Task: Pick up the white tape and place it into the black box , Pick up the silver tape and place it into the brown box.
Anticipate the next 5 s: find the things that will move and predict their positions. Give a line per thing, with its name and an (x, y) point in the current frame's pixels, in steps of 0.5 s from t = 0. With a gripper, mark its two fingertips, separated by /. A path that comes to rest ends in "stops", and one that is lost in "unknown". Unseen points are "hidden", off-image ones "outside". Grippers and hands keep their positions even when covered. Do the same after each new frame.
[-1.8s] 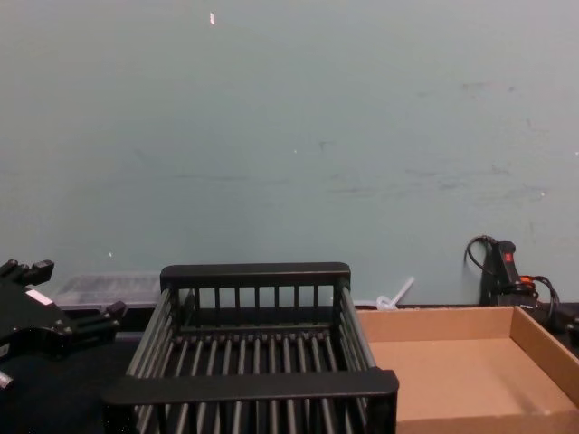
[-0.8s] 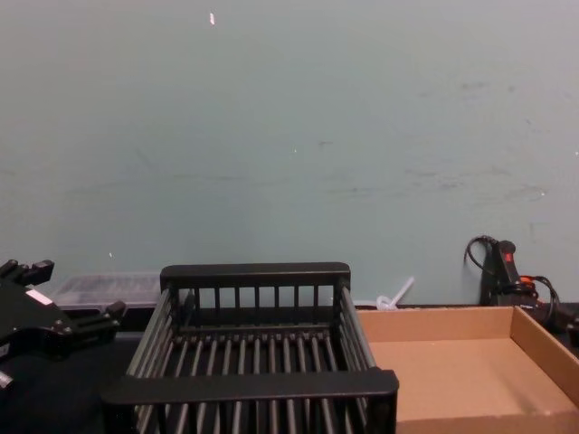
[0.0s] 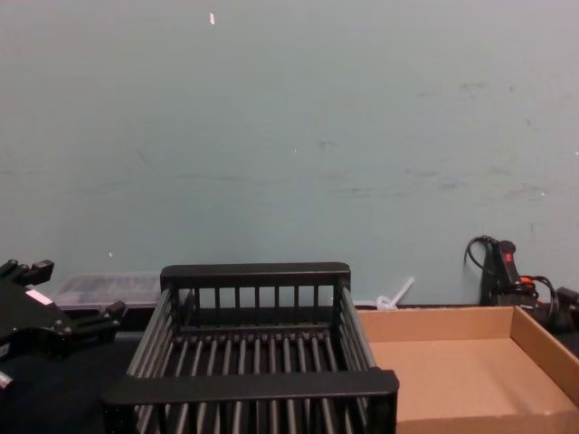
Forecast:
right gripper: (559, 297)/(577, 262) (569, 284)/(577, 253) outside outside outside outside outside outside outside outside outside

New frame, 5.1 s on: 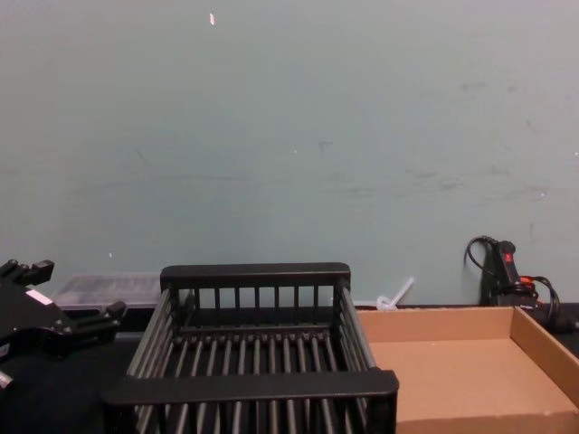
white tape roll: hidden hidden hidden hidden (528, 397) (466, 358) (404, 320) (359, 303) (326, 299) (311, 318) (308, 353)
right gripper: outside outside outside outside (553, 374)/(562, 368) (488, 334)/(497, 329) (423, 295)/(432, 289) (378, 277)/(387, 271) (346, 274)/(355, 268) (328, 275)/(347, 264) (319, 281)/(355, 260)

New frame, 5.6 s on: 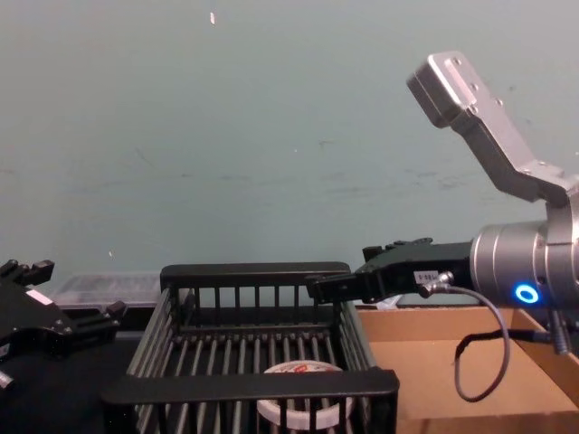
right gripper: (308, 288)/(365, 255) (361, 287)/(417, 255) (413, 287)/(470, 254) (411, 348)/(462, 324) (410, 409)/(454, 394) outside outside outside outside outside outside

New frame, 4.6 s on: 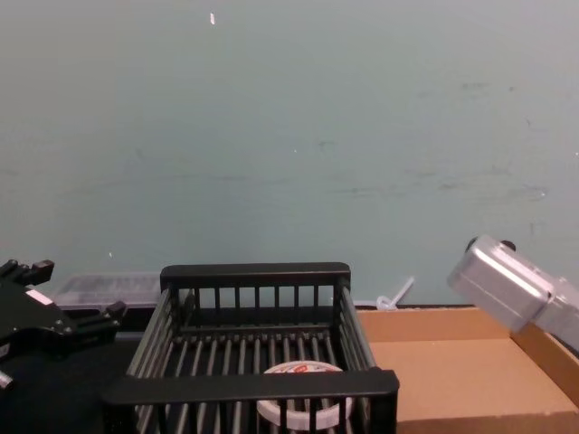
silver tape roll: hidden hidden hidden hidden hidden (480, 407) (485, 379) (483, 355) (479, 354) (476, 375) (474, 387)
right gripper: outside outside outside outside outside (461, 406)/(472, 400) (481, 361)/(492, 352) (481, 340)/(492, 332) (477, 337)/(491, 329) (469, 342)/(499, 325) (461, 348)/(508, 322)

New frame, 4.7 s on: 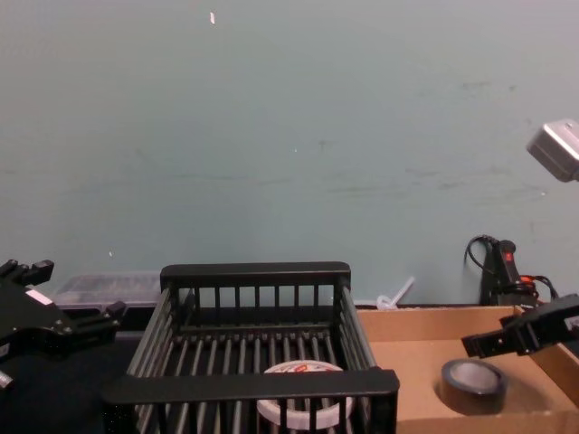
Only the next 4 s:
right gripper: (464, 345)/(503, 324) (459, 349)/(511, 320) (463, 319)/(517, 291) (493, 307)/(555, 259) (515, 333)/(577, 300) stops

